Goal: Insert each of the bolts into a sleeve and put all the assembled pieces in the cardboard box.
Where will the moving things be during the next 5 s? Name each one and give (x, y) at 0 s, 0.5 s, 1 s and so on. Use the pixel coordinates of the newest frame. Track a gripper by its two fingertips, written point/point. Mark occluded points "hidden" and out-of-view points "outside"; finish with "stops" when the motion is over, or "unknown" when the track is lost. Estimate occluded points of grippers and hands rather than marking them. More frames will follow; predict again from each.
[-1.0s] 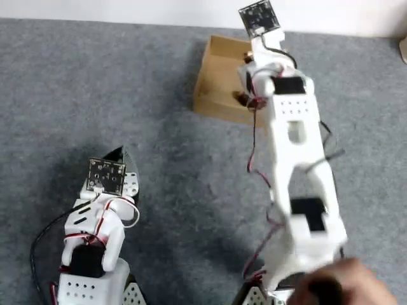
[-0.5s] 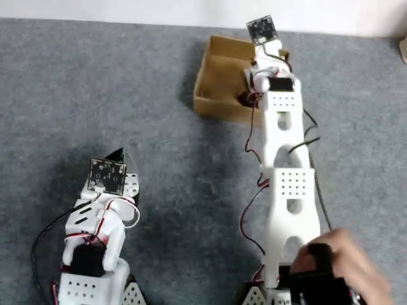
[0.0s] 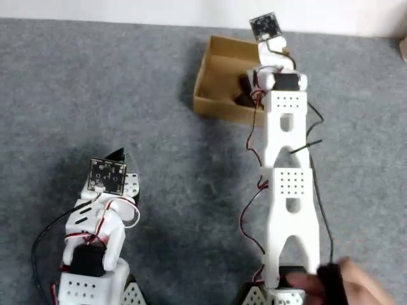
left gripper: (123, 148)/(126, 149) (124, 148)/(127, 150) (124, 148)/(127, 150) (126, 148)/(129, 150) (129, 149)/(133, 151) (128, 165)/(132, 167) (126, 186)/(130, 187) (123, 192)/(127, 194) (120, 199)/(124, 200) (118, 205)/(122, 206) (118, 205)/(122, 206)
right gripper: (249, 74)/(273, 69) (262, 58)/(289, 54) (277, 46)/(310, 44) (285, 70)/(324, 68) (282, 139)/(317, 135) (275, 169)/(306, 166) (266, 190)/(293, 187) (269, 199)/(295, 198) (271, 208)/(298, 208) (273, 215)/(300, 217) (273, 215)/(300, 217)

